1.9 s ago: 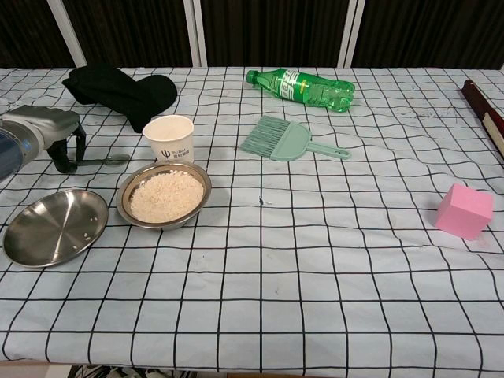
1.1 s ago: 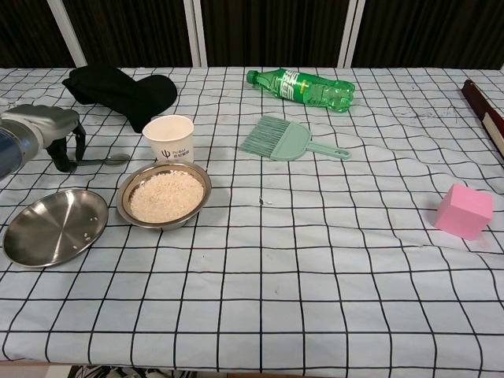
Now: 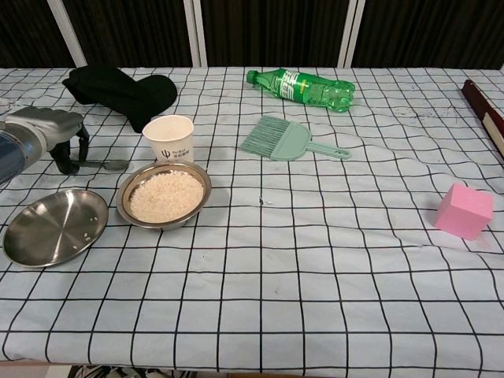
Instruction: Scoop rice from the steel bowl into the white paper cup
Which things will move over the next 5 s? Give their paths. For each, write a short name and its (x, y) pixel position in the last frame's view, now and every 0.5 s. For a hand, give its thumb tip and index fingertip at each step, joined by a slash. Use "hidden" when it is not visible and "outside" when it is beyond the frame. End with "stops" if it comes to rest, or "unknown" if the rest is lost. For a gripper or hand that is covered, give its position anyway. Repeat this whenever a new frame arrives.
clear plastic spoon: (102, 165) (102, 147) (101, 131) (117, 125) (129, 145) (137, 163) (146, 172) (141, 173) (145, 180) (151, 190) (151, 194)
five-fingered robot hand: (76, 169)/(81, 161) (76, 148)/(83, 141) (77, 126)/(86, 120) (92, 112)/(105, 106) (105, 128)/(118, 122) (116, 144)/(130, 137) (133, 152)/(146, 145) (131, 154)/(144, 148) (135, 163)/(149, 157) (139, 174)/(153, 167) (137, 178)/(151, 172)

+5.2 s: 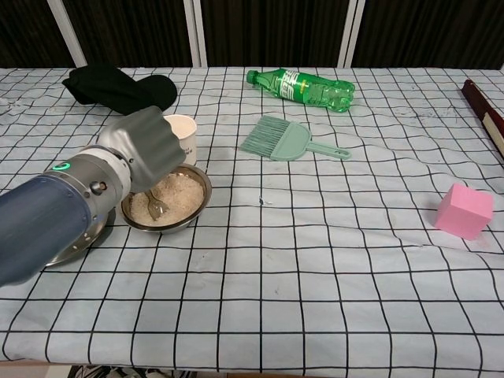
clear plastic spoon: (150, 194) (150, 196) (157, 195) (162, 193) (160, 193) (156, 192) (153, 184) (146, 171) (145, 154) (139, 113) (132, 100)
five-fingered robot hand: (135, 178)/(149, 172) (134, 180)/(148, 174) (138, 180)/(152, 174) (141, 179)/(155, 172) (134, 187)/(146, 174) (126, 180)/(139, 169) (122, 174)/(134, 165) (117, 162)/(128, 153) (115, 145)/(126, 136) (107, 106)/(118, 97) (101, 95)/(112, 86)

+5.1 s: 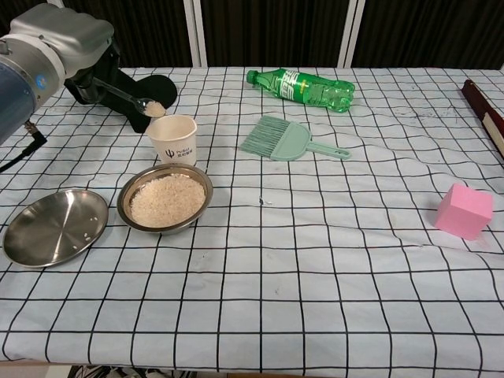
clear plastic spoon: (131, 98) (146, 107) (157, 111) (171, 112) (176, 111) (169, 110) (157, 101) (117, 108) (70, 119) (36, 182) (49, 216)
five-fingered robot hand: (100, 94)/(110, 85) (117, 100)/(128, 91) (133, 96)/(146, 89) (157, 95)/(170, 89) (168, 96)/(182, 91) (160, 93)/(174, 87) (147, 83)/(161, 77) (98, 89)/(113, 84) (41, 100)/(56, 94) (9, 166)/(22, 160) (12, 198)/(23, 183)

